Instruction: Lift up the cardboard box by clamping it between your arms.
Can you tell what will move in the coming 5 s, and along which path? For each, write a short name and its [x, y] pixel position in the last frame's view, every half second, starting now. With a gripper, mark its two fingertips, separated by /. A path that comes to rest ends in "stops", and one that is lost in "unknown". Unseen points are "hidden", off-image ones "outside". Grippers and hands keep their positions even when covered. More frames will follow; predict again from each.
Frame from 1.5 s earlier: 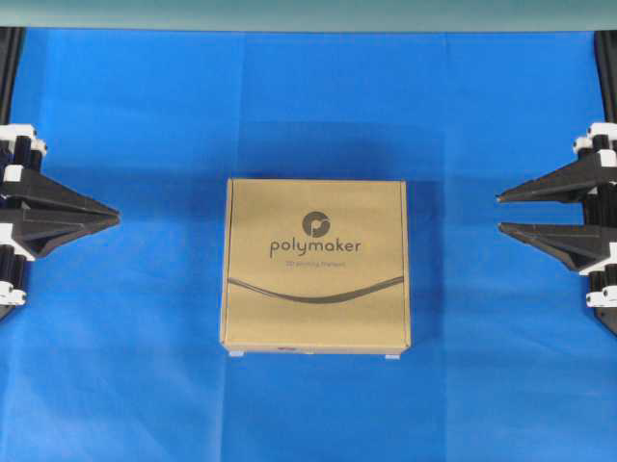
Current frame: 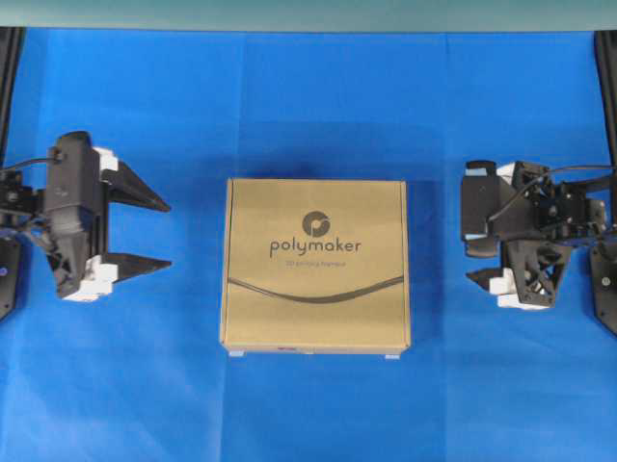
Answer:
brown Polymaker cardboard box: [315, 266] [315, 266] [315, 266] [314, 267] [317, 265] [316, 249] [322, 221] [325, 211] [328, 208] [328, 214] [323, 236]
left gripper: [171, 209]/[172, 264] [199, 211]/[198, 275] [227, 214]/[224, 287] [230, 214]/[227, 287] [231, 210]/[228, 283] [224, 187]/[218, 266] [208, 149]/[203, 238] [204, 135]/[198, 228] [205, 130]/[199, 224] [211, 140]/[207, 231] [223, 171]/[219, 254]
right gripper: [464, 214]/[465, 275] [437, 213]/[439, 278] [410, 212]/[413, 281] [399, 212]/[403, 282] [401, 212]/[405, 282] [411, 190]/[415, 268] [436, 152]/[442, 238] [448, 137]/[454, 227] [453, 132]/[458, 224] [448, 142]/[452, 232] [427, 174]/[431, 255]

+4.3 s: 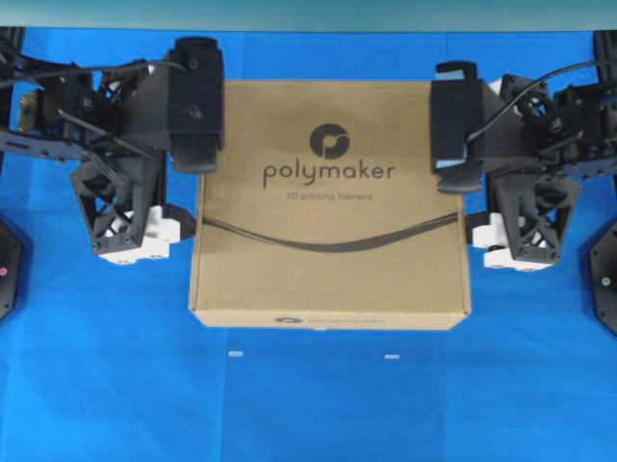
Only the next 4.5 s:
brown Polymaker cardboard box: [330, 207] [325, 230] [316, 250] [311, 260] [314, 264] stops
left gripper: [207, 130]/[202, 224] [221, 162]/[216, 247] [226, 190]/[221, 268] [226, 203]/[222, 276] [231, 211]/[227, 281] [227, 204]/[223, 274] [212, 199]/[208, 267] [165, 208]/[166, 263] [139, 208]/[140, 262] [117, 195]/[117, 252]
right gripper: [454, 132]/[459, 224] [434, 165]/[438, 249] [412, 191]/[416, 268] [400, 204]/[403, 276] [400, 211]/[404, 281] [407, 214]/[411, 285] [423, 218]/[427, 286] [468, 232]/[467, 280] [503, 223]/[500, 269] [515, 220]/[513, 266]

